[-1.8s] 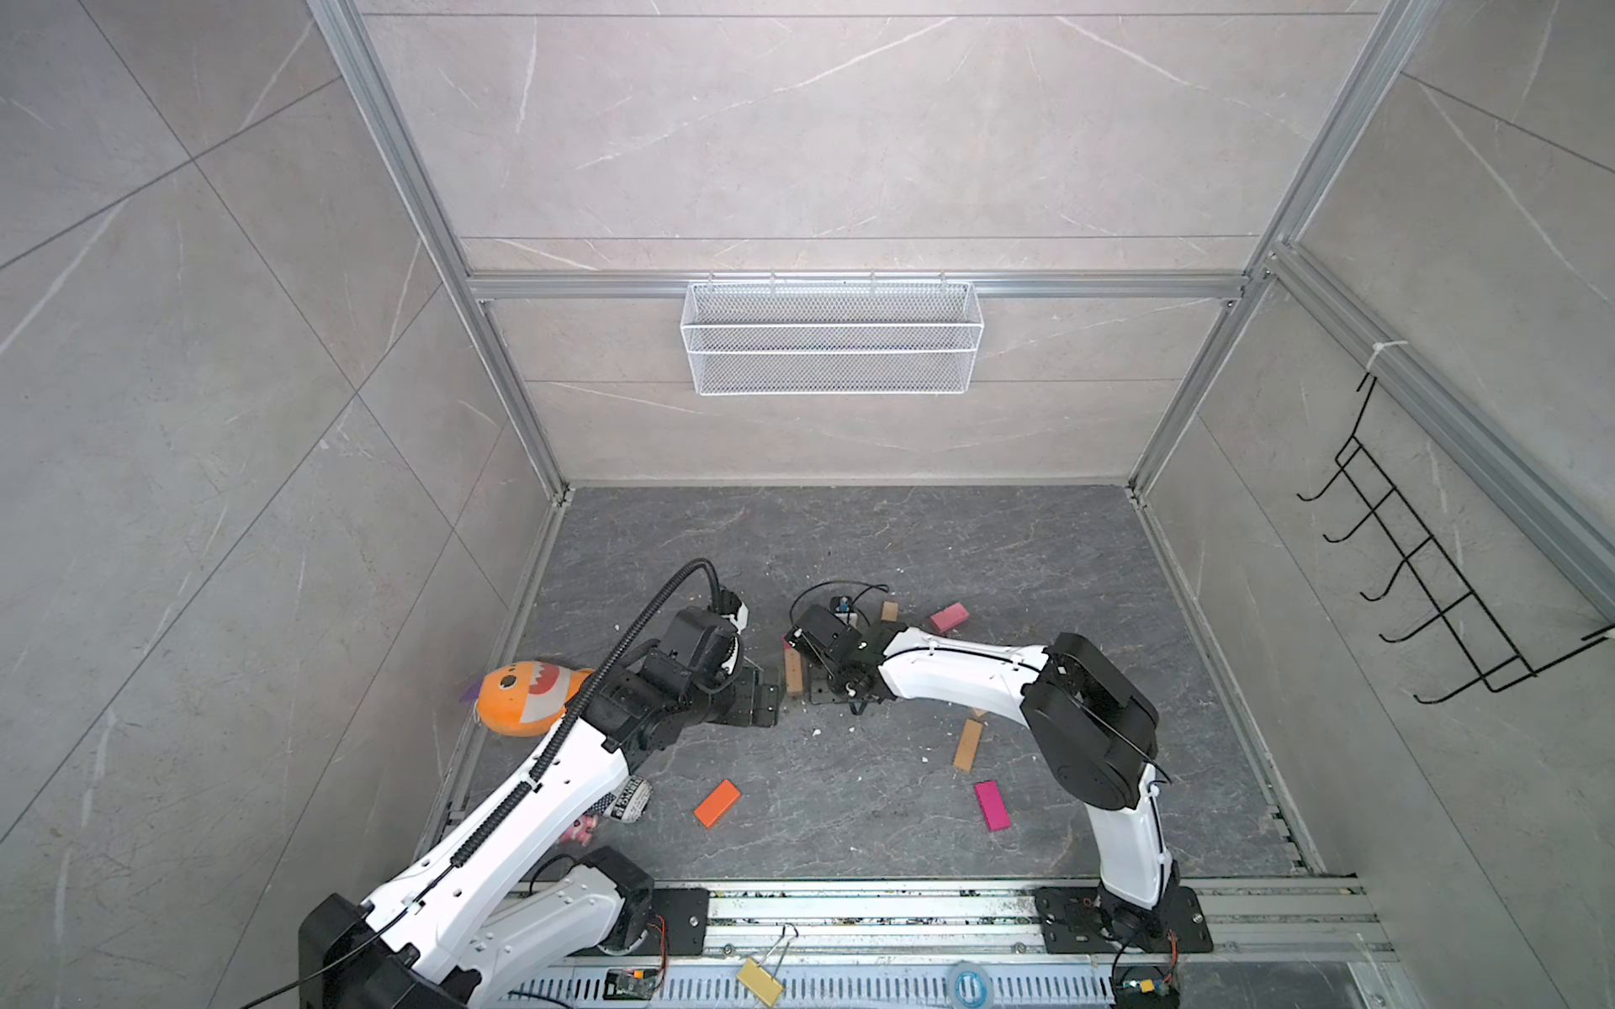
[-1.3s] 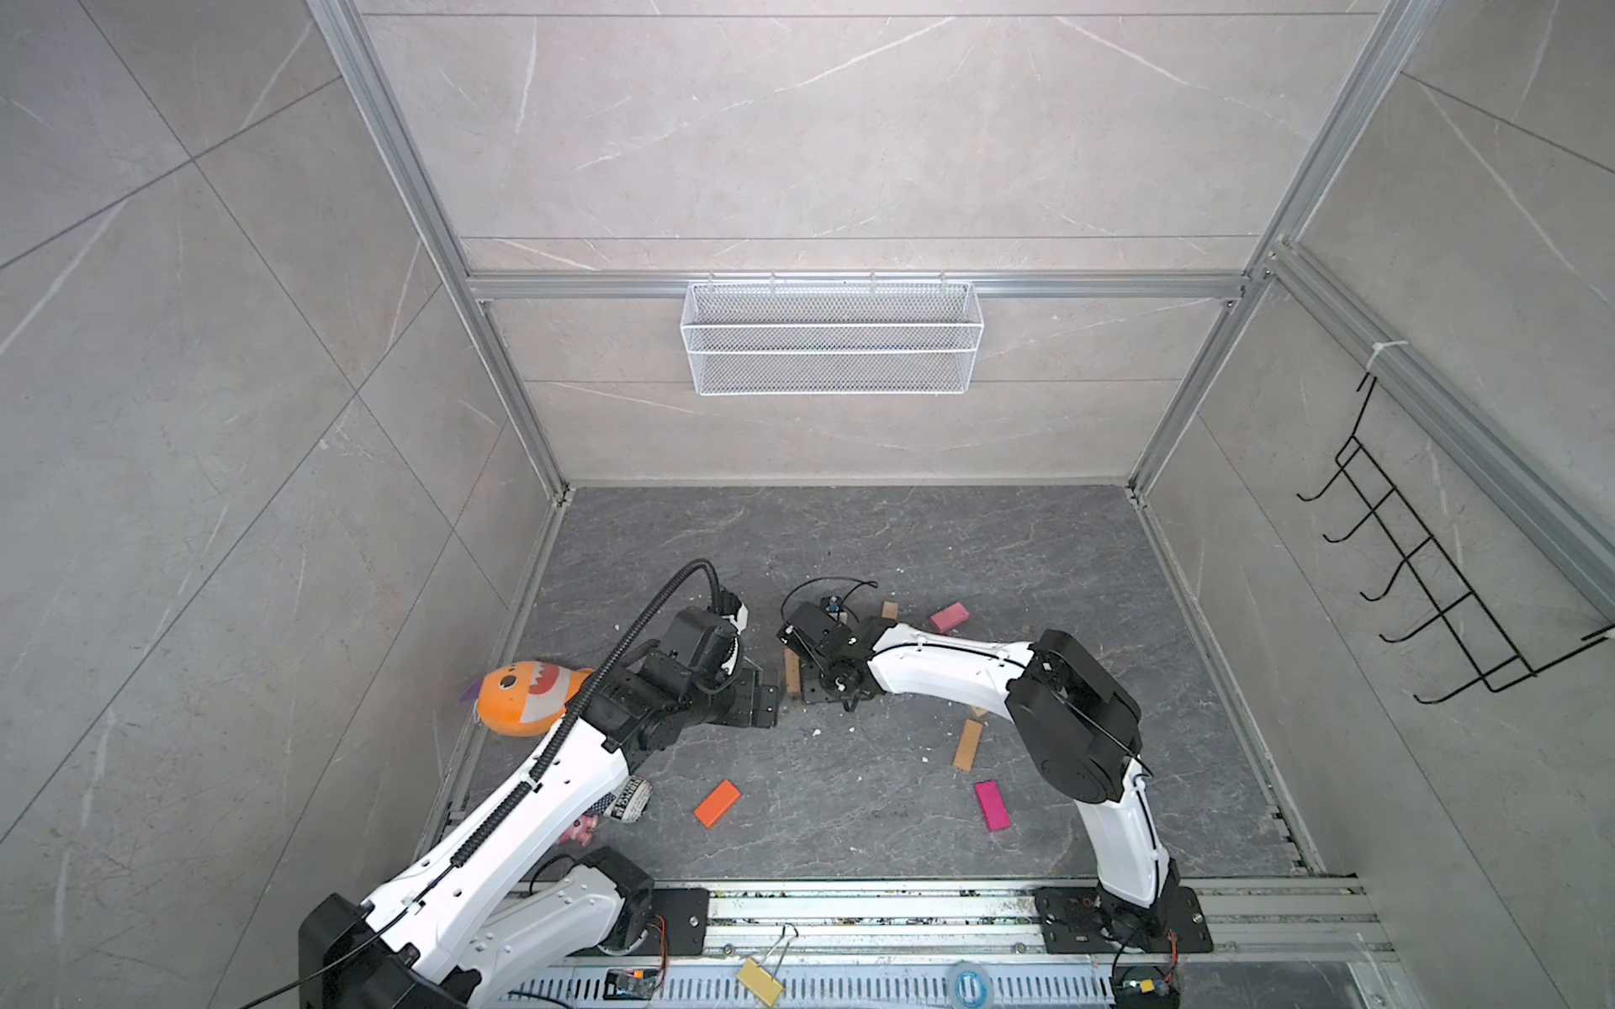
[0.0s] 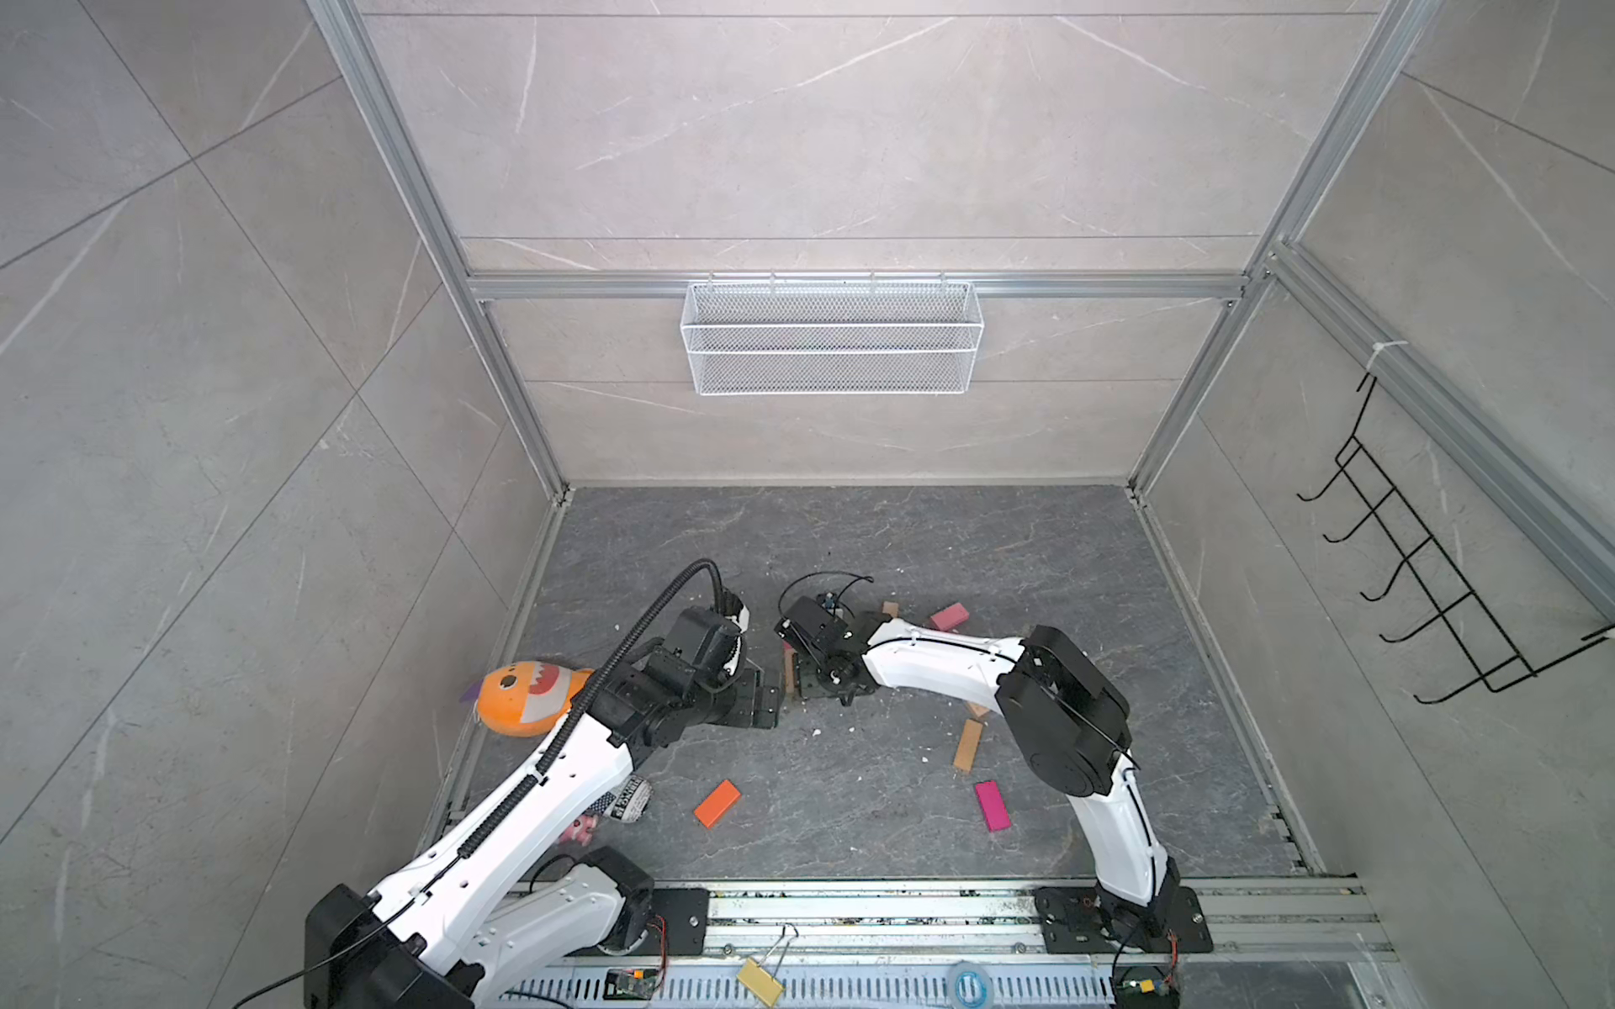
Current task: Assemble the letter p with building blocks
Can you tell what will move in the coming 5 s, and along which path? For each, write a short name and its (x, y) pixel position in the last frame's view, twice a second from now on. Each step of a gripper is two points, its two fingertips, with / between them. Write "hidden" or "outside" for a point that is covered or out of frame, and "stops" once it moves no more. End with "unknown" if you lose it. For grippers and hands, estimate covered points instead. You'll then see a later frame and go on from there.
robot's left gripper: (716, 685)/(781, 692) (716, 686)/(781, 692) (729, 690)/(767, 690) (795, 722)/(796, 722) (832, 713)/(834, 713) (831, 704)/(832, 703) stops
robot's right gripper: (805, 681)/(849, 677) (803, 676)/(850, 673) (840, 663)/(880, 665) (872, 665)/(884, 668) (865, 676)/(869, 678) (856, 677)/(860, 678) (852, 674)/(856, 675) stops

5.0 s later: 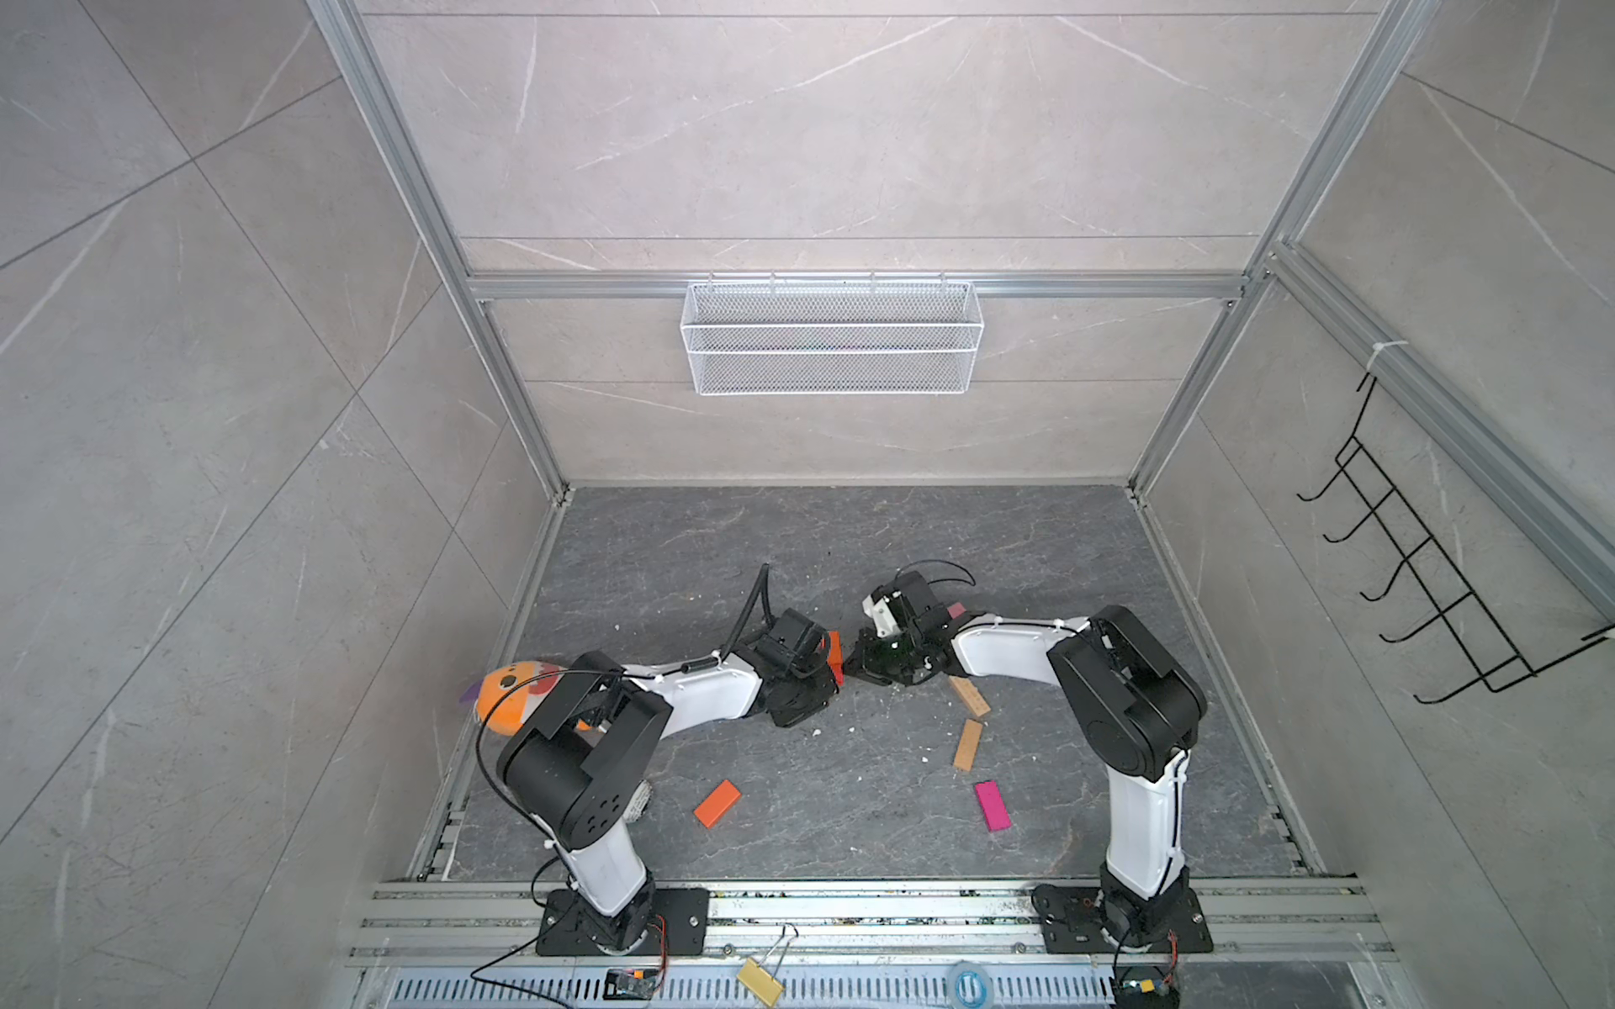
robot's left gripper: (826, 698)/(827, 697) (783, 673)/(785, 672) (773, 703)/(774, 702) (782, 688)/(783, 687) (784, 686)/(785, 685) (784, 681)/(785, 681) (784, 678)/(785, 677) (777, 686)/(778, 685) (754, 659)/(755, 658) (716, 701)/(743, 686) (699, 711)/(754, 683)
robot's right gripper: (843, 670)/(847, 671) (842, 670)/(846, 671) (842, 670)/(846, 671) (842, 670)/(846, 671) (842, 669)/(846, 671) (842, 669)/(846, 671) (841, 669)/(846, 670) (843, 667)/(848, 669) (863, 661)/(871, 663) (872, 671)/(894, 677) (910, 682)/(964, 693)

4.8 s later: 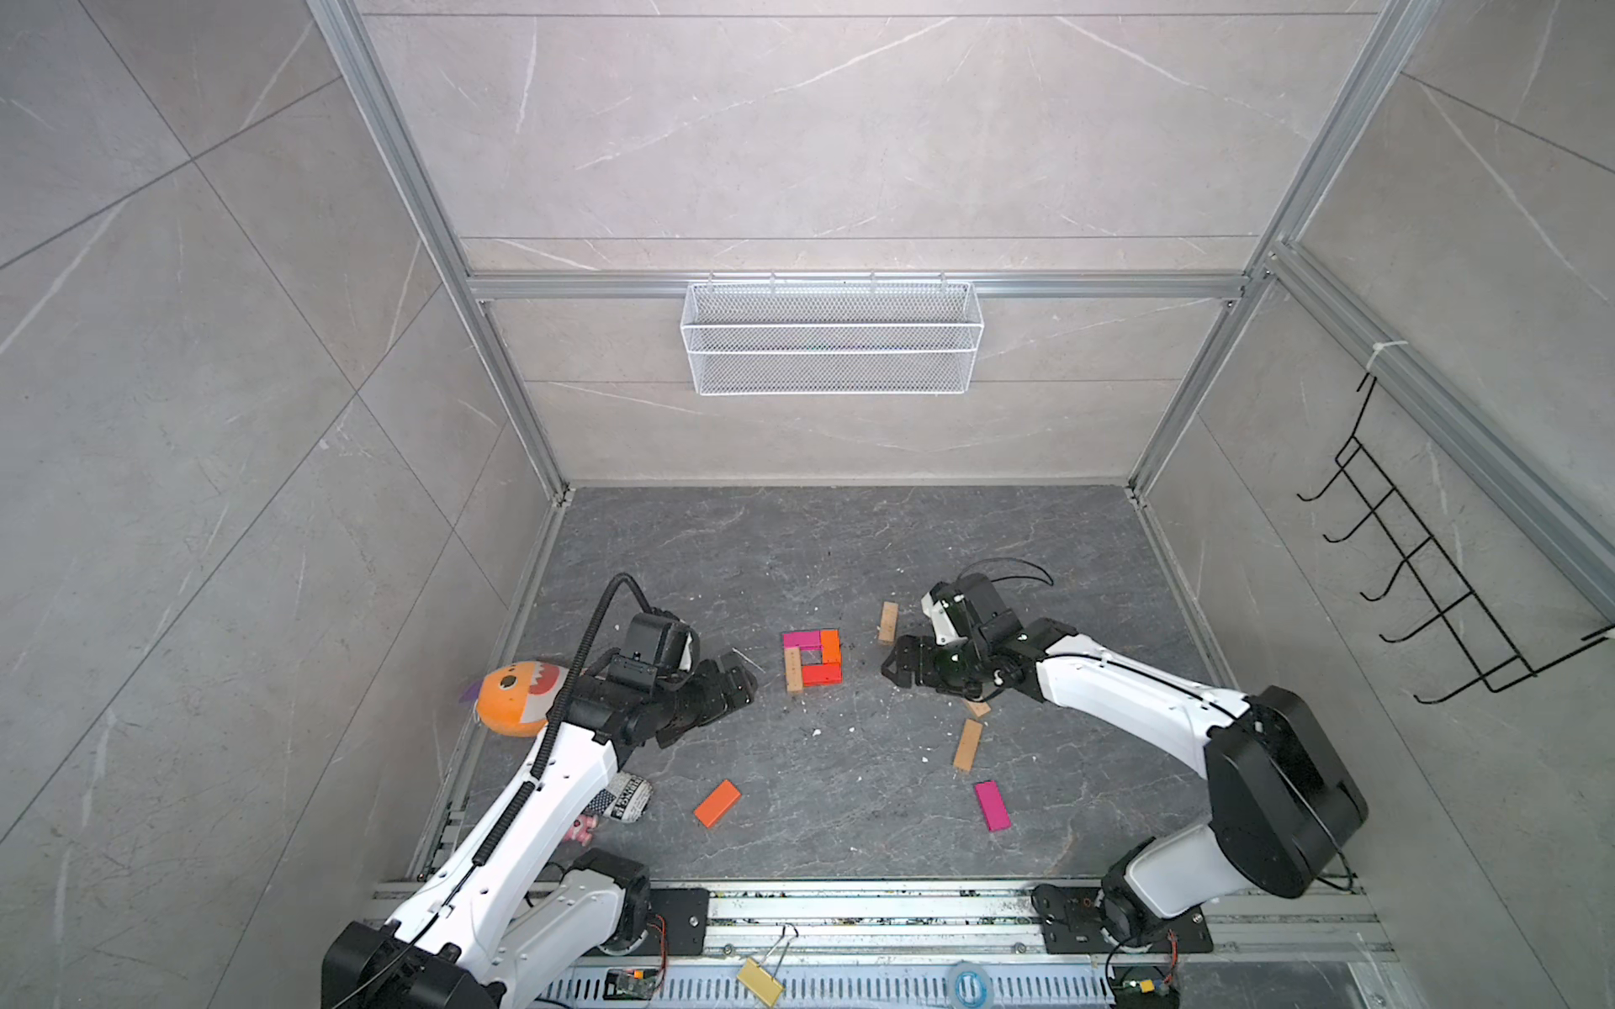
plain wooden block: (966, 744) (966, 744) (966, 744) hidden hidden hidden hidden hidden (800, 724) (800, 724) hidden
robot's left gripper: (699, 713)/(754, 683) (700, 710)/(756, 685) (705, 709)/(761, 687) (708, 706)/(763, 685) (691, 713)/(749, 691) (679, 720)/(739, 697) (679, 720)/(738, 697) (679, 720)/(739, 697) (686, 718)/(742, 694) (755, 739)/(799, 725) (790, 735)/(819, 727)
robot's right gripper: (884, 670)/(929, 679) (944, 729)/(996, 743) (945, 746)/(979, 755) (912, 748)/(929, 749) (822, 732)/(838, 731) (790, 730)/(806, 728) (793, 728)/(809, 727) (785, 727)/(812, 724) (795, 703)/(843, 700) (870, 685)/(918, 688) (873, 687)/(914, 687)

